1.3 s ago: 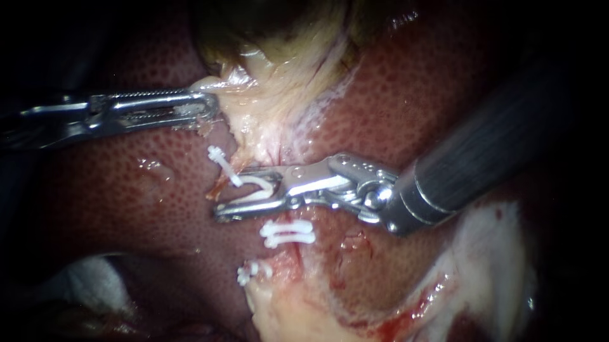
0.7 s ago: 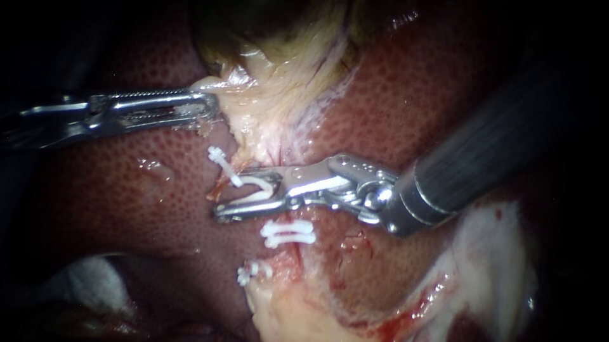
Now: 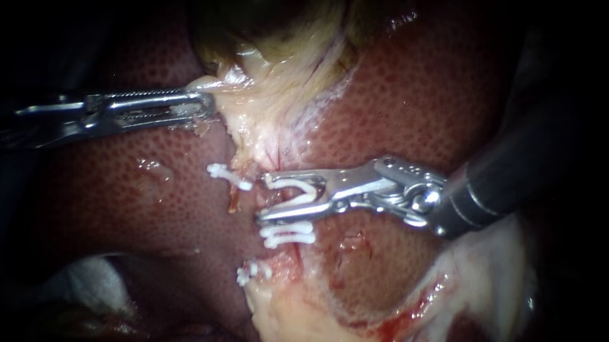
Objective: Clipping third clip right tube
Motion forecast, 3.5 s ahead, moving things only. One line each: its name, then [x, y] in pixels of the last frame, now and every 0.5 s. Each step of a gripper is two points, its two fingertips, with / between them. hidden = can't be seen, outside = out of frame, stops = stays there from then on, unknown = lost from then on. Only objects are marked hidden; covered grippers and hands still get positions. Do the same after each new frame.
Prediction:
white surgical clip: [293, 194] [325, 181] [305, 191] [293, 202] [280, 211] [271, 210] stops
right gripper: [262, 180]/[258, 219] [298, 163]/[292, 204] [281, 173]/[272, 214] [266, 186]/[259, 226] [252, 196]/[247, 236] [242, 200]/[237, 232] [236, 207]/[235, 226] [237, 210]/[237, 222]

